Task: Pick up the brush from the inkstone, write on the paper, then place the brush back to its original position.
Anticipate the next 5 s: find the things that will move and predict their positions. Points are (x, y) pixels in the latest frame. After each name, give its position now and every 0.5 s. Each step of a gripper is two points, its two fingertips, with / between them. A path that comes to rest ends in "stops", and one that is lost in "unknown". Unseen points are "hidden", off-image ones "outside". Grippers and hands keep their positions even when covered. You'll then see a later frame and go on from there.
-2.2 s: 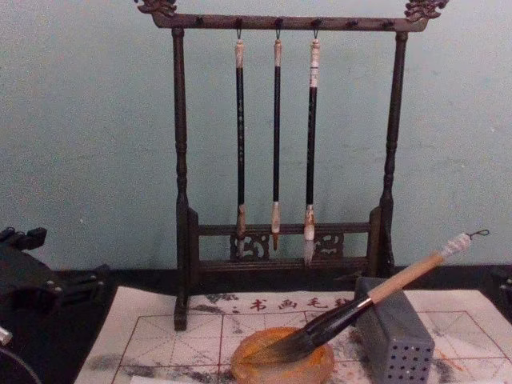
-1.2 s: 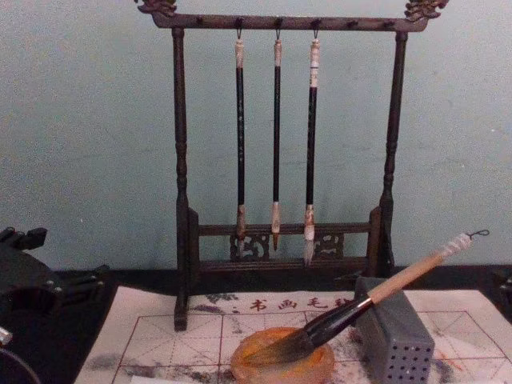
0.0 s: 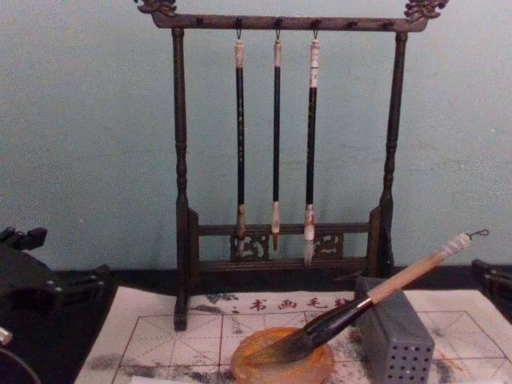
robot's right gripper: (478, 265)/outside (466, 253)/outside (453, 241)/(490, 268) (441, 234)/(467, 274) (426, 232)/(446, 275) (422, 231)/(441, 275) (421, 230)/(438, 274) (421, 230)/(438, 274) (421, 231)/(439, 275) (423, 238)/(435, 267) (429, 249)/(433, 259)

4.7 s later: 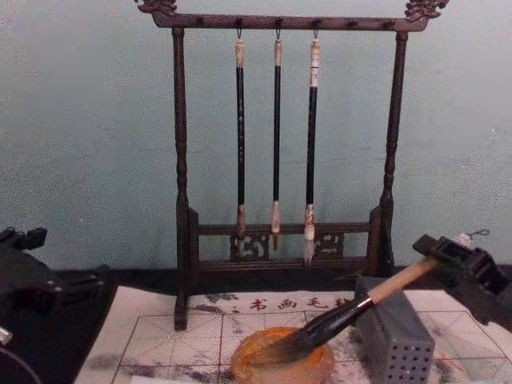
large calligraphy brush with wooden handle: (358, 305) (358, 305) (358, 305) (363, 277) (354, 265) (343, 273) (347, 289) (356, 306) (353, 317) (348, 327) (354, 328)
robot's right gripper: (425, 242)/(433, 263) (429, 250)/(433, 258) (429, 249)/(433, 257) (440, 226)/(442, 235) (431, 202)/(433, 211) (414, 193)/(417, 200) (410, 200)/(413, 205) (410, 218)/(414, 223) (404, 226)/(408, 230) (397, 237)/(401, 241) (400, 241)/(404, 245)

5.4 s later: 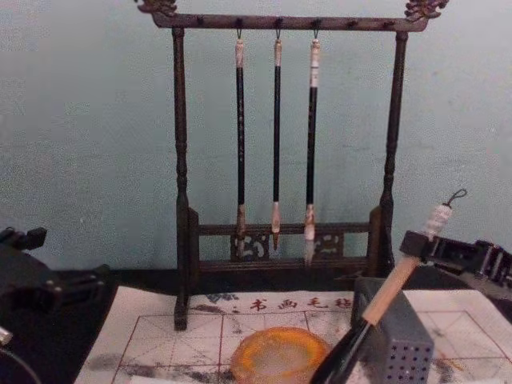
large calligraphy brush with wooden handle: (360, 327) (377, 323) (384, 320) (388, 310) (390, 287) (389, 283) (387, 282) (380, 276) (373, 272) (367, 281) (360, 290)
robot's right gripper: (410, 239)/(414, 243) (427, 236)/(432, 240) (435, 233)/(440, 237) (438, 231)/(443, 235) (452, 202)/(455, 207) (452, 198)/(456, 204) (451, 199)/(454, 205) (450, 195)/(453, 201) (441, 201)/(445, 209) (436, 218)/(440, 226) (427, 229)/(432, 237)

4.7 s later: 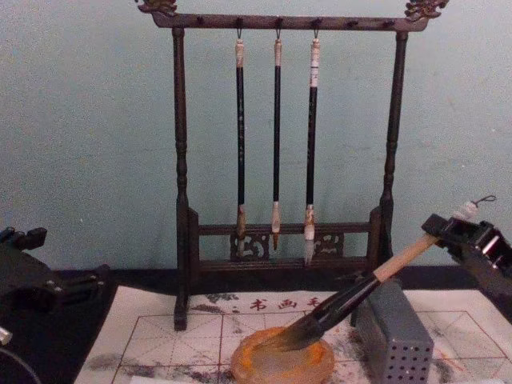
large calligraphy brush with wooden handle: (365, 284) (356, 294) (354, 299) (355, 302) (355, 305) (354, 306) stops
robot's right gripper: (434, 222)/(438, 230) (424, 233)/(428, 241) (422, 239)/(427, 246) (424, 247)/(428, 255) (425, 253)/(430, 260) (424, 253)/(428, 260) (418, 248)/(428, 265) (413, 239)/(434, 272) (413, 236)/(437, 274) (422, 236)/(449, 272) (435, 255)/(476, 278)

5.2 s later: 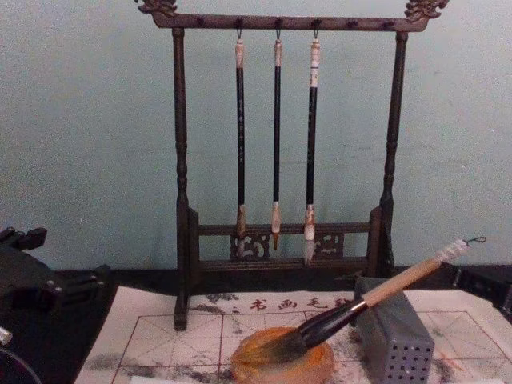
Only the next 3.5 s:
robot's right gripper: (445, 269)/(492, 283) (461, 285)/outside stops

